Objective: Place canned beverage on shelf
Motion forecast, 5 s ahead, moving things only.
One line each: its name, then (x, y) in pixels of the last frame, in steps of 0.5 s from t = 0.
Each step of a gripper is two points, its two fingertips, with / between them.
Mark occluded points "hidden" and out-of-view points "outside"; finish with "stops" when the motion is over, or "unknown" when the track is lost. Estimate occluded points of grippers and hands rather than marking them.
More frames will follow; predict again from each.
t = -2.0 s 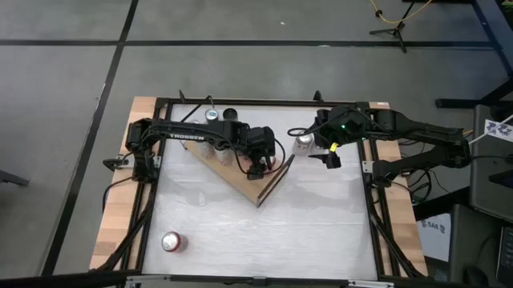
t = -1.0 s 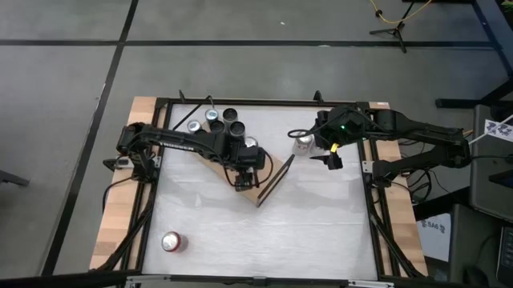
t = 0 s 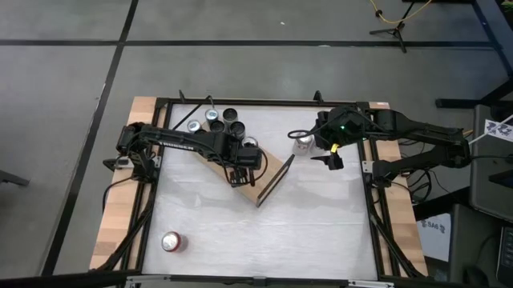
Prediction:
robot's left gripper: (238, 153)/(242, 168) (238, 152)/(242, 168) (237, 150)/(243, 166) (237, 150)/(243, 166) (237, 150)/(243, 166) (238, 150)/(244, 166) (238, 147)/(245, 164) (239, 147)/(247, 164) (240, 164)/(246, 182) (208, 203)/(217, 222) (186, 226)/(202, 240)

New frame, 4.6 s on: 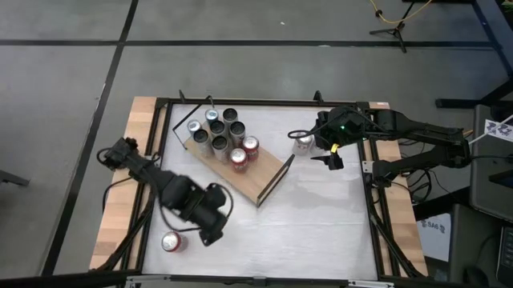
red soda can: (174, 242) hidden hidden hidden hidden hidden hidden hidden hidden hidden (224, 170)
robot's left gripper: (203, 209)/(214, 227) (182, 229)/(199, 242) (160, 244)/(181, 249) (160, 242)/(180, 246) (162, 241)/(182, 244) (165, 242)/(184, 247) (170, 240)/(189, 243) (171, 239)/(189, 242) (181, 232)/(196, 236) (204, 198)/(217, 206) (216, 166)/(228, 175)

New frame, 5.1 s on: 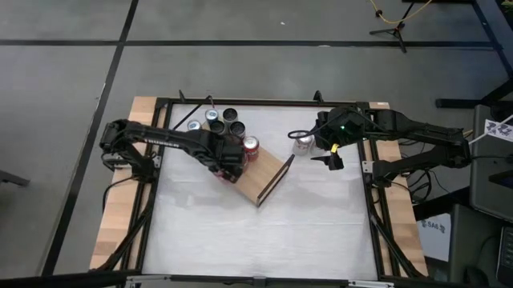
robot's left gripper: (217, 165)/(229, 173) (219, 161)/(231, 168) (219, 160)/(232, 167) (217, 160)/(230, 167) (219, 160)/(232, 168) (219, 160)/(233, 168) (220, 159)/(235, 167) stops

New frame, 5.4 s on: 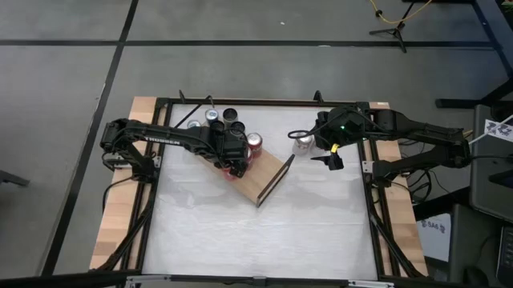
robot's left gripper: (223, 160)/(237, 168) (223, 160)/(237, 168) (222, 159)/(237, 166) (224, 159)/(239, 166) (223, 157)/(240, 167) (223, 160)/(241, 169) (223, 162)/(238, 175) (242, 168)/(252, 186) (247, 164)/(255, 185) (247, 163)/(255, 184) (247, 159)/(256, 179)
robot's right gripper: (311, 158)/(307, 136) (311, 158)/(307, 136) (311, 158)/(307, 136) (311, 158)/(307, 136) (311, 158)/(307, 136) (311, 158)/(307, 136) (311, 158)/(307, 136) (310, 158)/(306, 136) (307, 157)/(304, 134) (304, 139)/(307, 116) (305, 145)/(305, 125)

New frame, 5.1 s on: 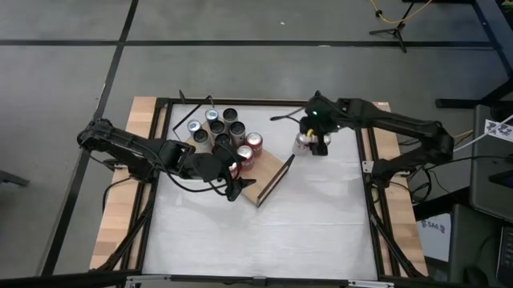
silver soda can: (302, 144) (302, 144) (302, 144) (302, 143) (297, 137) (287, 134) (279, 148) (272, 162) stops
robot's right gripper: (305, 145)/(304, 125) (305, 148)/(305, 131) (304, 150)/(304, 133) (303, 147)/(303, 134) (302, 139)/(301, 126) (290, 143)/(286, 127) (281, 160)/(274, 145) (278, 167)/(271, 153) stops

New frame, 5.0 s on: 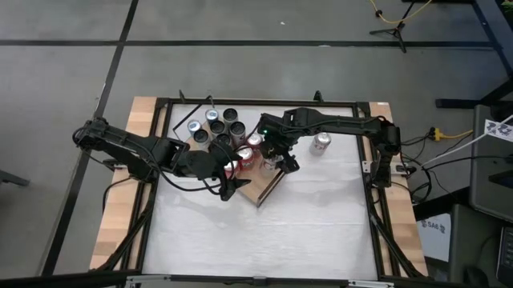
robot's left gripper: (243, 158)/(251, 180) (243, 158)/(251, 180) (244, 157)/(252, 179) (256, 138)/(263, 158) (274, 134)/(275, 155) (277, 142)/(275, 163) (277, 150)/(274, 169) (277, 152)/(275, 171) (277, 153)/(275, 168) (273, 153)/(272, 168) (264, 158)/(265, 172)
robot's right gripper: (275, 169)/(268, 154) (275, 169)/(268, 153) (276, 165)/(268, 148) (296, 152)/(289, 132) (312, 151)/(310, 130) (310, 156)/(310, 136) stops

